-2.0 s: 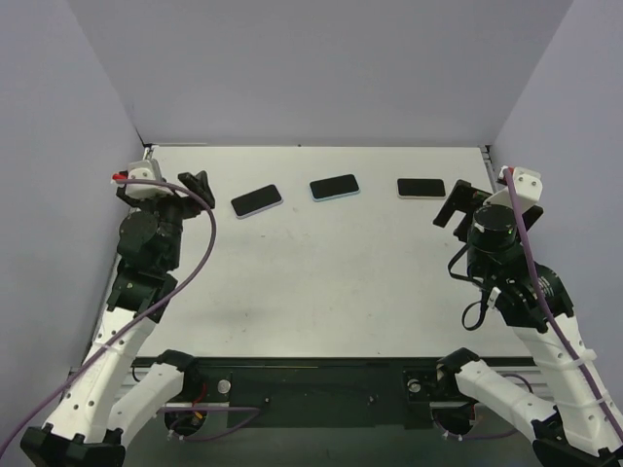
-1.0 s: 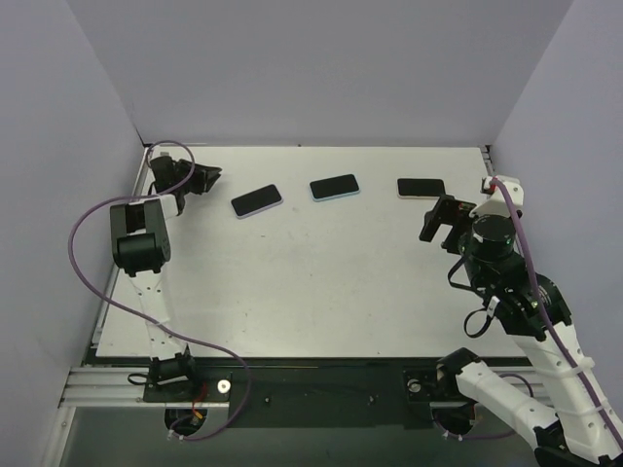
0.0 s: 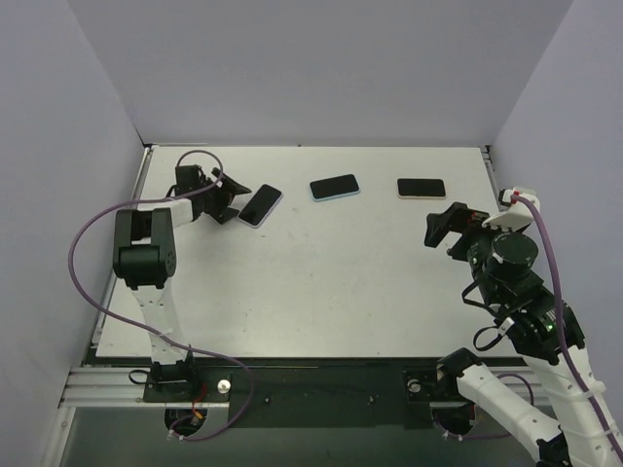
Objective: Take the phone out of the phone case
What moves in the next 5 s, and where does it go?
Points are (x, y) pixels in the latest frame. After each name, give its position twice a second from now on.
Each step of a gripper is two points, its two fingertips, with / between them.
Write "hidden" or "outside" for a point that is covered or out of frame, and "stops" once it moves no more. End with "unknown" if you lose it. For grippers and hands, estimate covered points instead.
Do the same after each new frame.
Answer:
black phone: (260, 205) (269, 206) (269, 208) (269, 211) (270, 220) (275, 240) (280, 260) (283, 267) (287, 265) (287, 265) (282, 258)
lavender phone case: (260, 206) (269, 207) (269, 209) (269, 212) (270, 221) (275, 241) (280, 261) (283, 268) (287, 266) (287, 266) (282, 259)
robot's left gripper: (240, 212)/(251, 190) (250, 208)/(275, 199) (254, 213)/(281, 210) (255, 213)/(281, 215) (252, 237)/(279, 238) (256, 255)/(283, 253) (266, 266)/(293, 268) (266, 271)/(294, 277) (275, 256)/(303, 263) (279, 256)/(301, 262) (272, 248)/(297, 257)
robot's right gripper: (430, 215)/(470, 224) (435, 217)/(474, 226) (431, 218)/(470, 227) (432, 219)/(471, 228) (424, 219)/(461, 229) (386, 223)/(414, 237) (359, 231)/(384, 244) (385, 217)/(409, 231) (401, 223)/(426, 237) (403, 226)/(429, 239) (392, 231)/(417, 245)

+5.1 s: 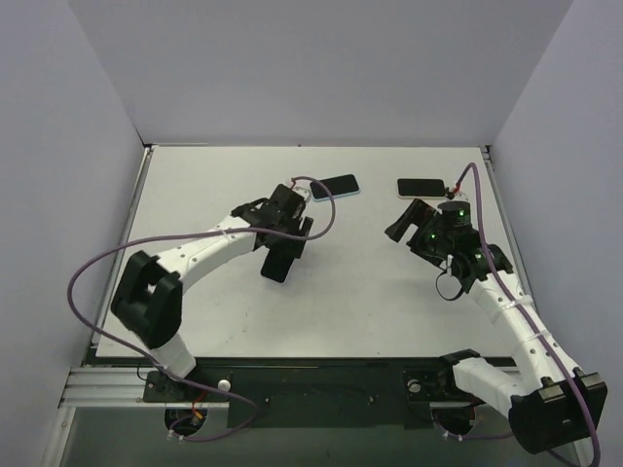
black phone: (281, 257) (305, 263) (314, 266) (323, 253) (337, 219) (324, 210) (324, 209) (333, 218) (332, 221) (327, 241) (320, 242)
lavender phone case: (281, 258) (305, 263) (314, 266) (323, 253) (337, 220) (324, 211) (324, 210) (333, 218) (332, 221) (327, 242) (320, 242)
robot's left gripper: (274, 243)/(299, 252) (300, 244)/(323, 262) (306, 247)/(327, 269) (302, 240)/(325, 260) (272, 209)/(301, 213) (298, 210)/(305, 208) (319, 210)/(317, 207) (323, 209)/(322, 207) (320, 204)/(320, 203) (323, 229)/(324, 229) (321, 224)/(321, 225)
robot's right gripper: (389, 232)/(413, 246) (342, 219)/(361, 228) (318, 250)/(331, 253) (323, 246)/(324, 246) (350, 213)/(351, 214) (336, 207)/(336, 207) (336, 205)/(336, 205) (346, 218)/(346, 218) (338, 224)/(342, 225) (335, 256)/(339, 254) (325, 256)/(325, 256)

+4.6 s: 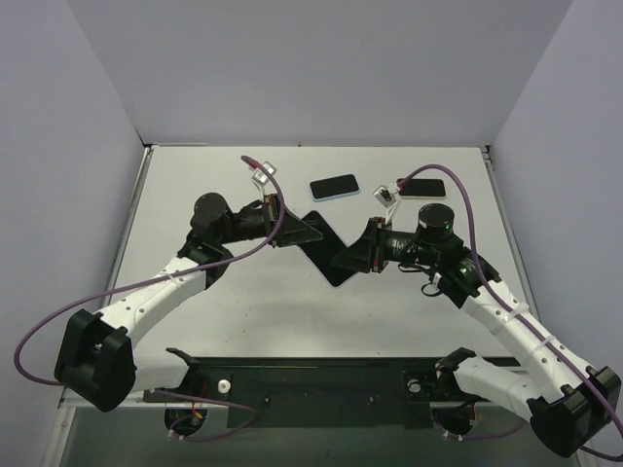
black phone: (327, 248) (319, 240) (310, 232) (304, 224) (302, 220) (300, 221) (296, 226) (294, 224) (293, 224) (293, 228) (291, 233)
lavender phone case: (327, 249) (319, 241) (310, 232) (304, 224) (302, 220) (300, 222) (296, 228) (294, 226) (293, 225) (293, 229) (291, 233)
robot's left gripper: (323, 234)/(323, 234) (322, 222)/(322, 222) (318, 214)/(318, 214) (301, 201)/(300, 199) (298, 197)/(297, 196) (302, 201)/(301, 199) (300, 208)/(298, 203) (294, 206)/(293, 203) (299, 204)/(299, 203) (299, 207)/(299, 206) (299, 210)/(299, 209)
robot's right gripper: (333, 261)/(335, 260) (323, 255)/(323, 255) (319, 255)/(324, 252) (305, 254)/(307, 251) (302, 256)/(303, 255) (303, 261)/(303, 260) (311, 270)/(311, 270) (322, 267)/(335, 252) (325, 269)/(329, 262) (315, 266)/(317, 262) (311, 264)/(312, 263)

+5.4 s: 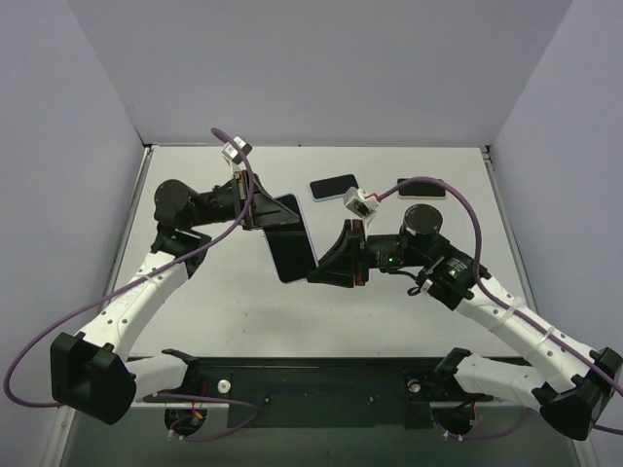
black phone: (289, 238) (284, 236) (282, 247) (280, 231) (280, 234) (278, 238) (275, 241) (272, 243) (272, 238) (269, 234) (264, 234)
lavender phone case: (289, 238) (285, 237) (282, 248) (280, 232) (280, 234) (278, 238) (276, 241) (273, 243) (272, 238) (269, 235) (264, 235)
robot's left gripper: (300, 216)/(298, 215) (298, 215)/(296, 214) (296, 223)/(293, 222) (290, 208)/(291, 208) (291, 212)/(291, 212) (291, 213)/(291, 214) (288, 219)/(285, 220) (301, 220)/(298, 220) (286, 195)/(287, 193) (279, 216)/(281, 214) (276, 211)/(277, 209)
robot's right gripper: (309, 276)/(309, 275) (305, 275)/(305, 272) (307, 254)/(315, 240) (316, 269)/(330, 255) (304, 270)/(306, 266) (300, 272)/(300, 271) (291, 279)/(291, 276) (286, 275)/(286, 273) (316, 258)/(338, 250) (300, 254)/(306, 255) (284, 249)/(288, 252)

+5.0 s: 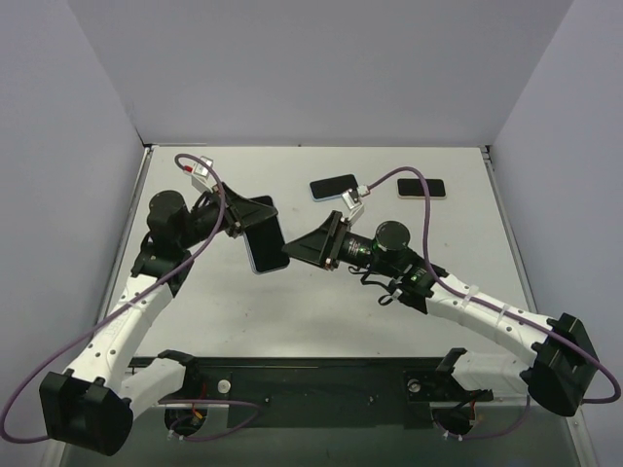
black phone: (264, 234) (264, 227) (269, 222) (278, 222) (285, 218) (290, 214) (290, 215) (291, 216) (298, 232) (338, 243) (355, 250)
lavender phone case: (264, 235) (264, 228) (269, 223) (278, 223) (285, 220) (289, 216) (289, 217) (287, 214) (269, 213) (216, 233) (182, 196)
robot's left gripper: (276, 211)/(277, 208) (276, 204)/(276, 201) (283, 198)/(284, 196) (286, 209)/(287, 199) (273, 222)/(274, 219) (273, 221)/(274, 219) (272, 221)/(273, 221) (276, 225)/(278, 224) (263, 213)/(264, 211) (211, 242)/(211, 240) (183, 205)/(182, 202)
robot's right gripper: (284, 249)/(288, 252) (279, 237)/(282, 242) (268, 233)/(269, 235) (276, 232)/(276, 232) (290, 226)/(290, 226) (290, 226)/(290, 226) (291, 227)/(291, 227) (290, 229)/(290, 230) (298, 244)/(298, 245) (339, 258)/(339, 258) (354, 264)/(354, 264)

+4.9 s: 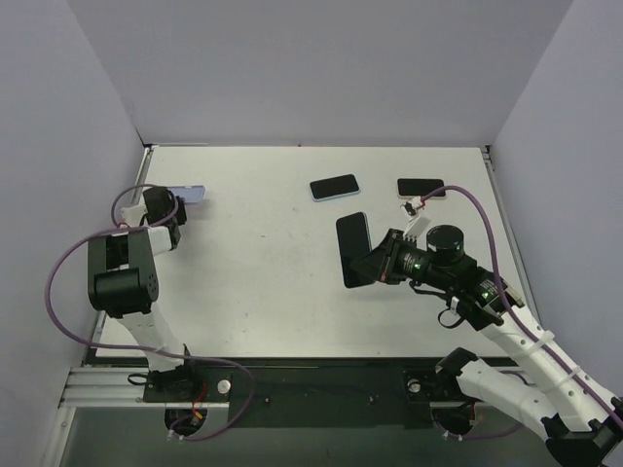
black phone: (355, 250) (354, 251) (346, 253) (346, 251) (337, 252) (329, 249) (259, 214) (246, 208) (243, 209) stops
robot's left gripper: (182, 202)/(181, 200) (186, 221)/(181, 196) (243, 239)/(248, 213) (308, 246)/(316, 244) (323, 248)/(322, 250) (323, 244)/(322, 244) (249, 213)/(250, 210) (238, 212)/(238, 208) (236, 214)/(235, 206) (243, 229)/(240, 212) (234, 204)/(242, 188)
robot's right gripper: (354, 264)/(354, 264) (353, 264)/(353, 264) (345, 266)/(345, 266) (351, 262)/(351, 262) (339, 265)/(339, 265) (331, 264)/(333, 264) (386, 239)/(407, 252) (387, 252)/(408, 265) (384, 253)/(404, 266) (376, 252)/(396, 264) (355, 224)/(367, 231)

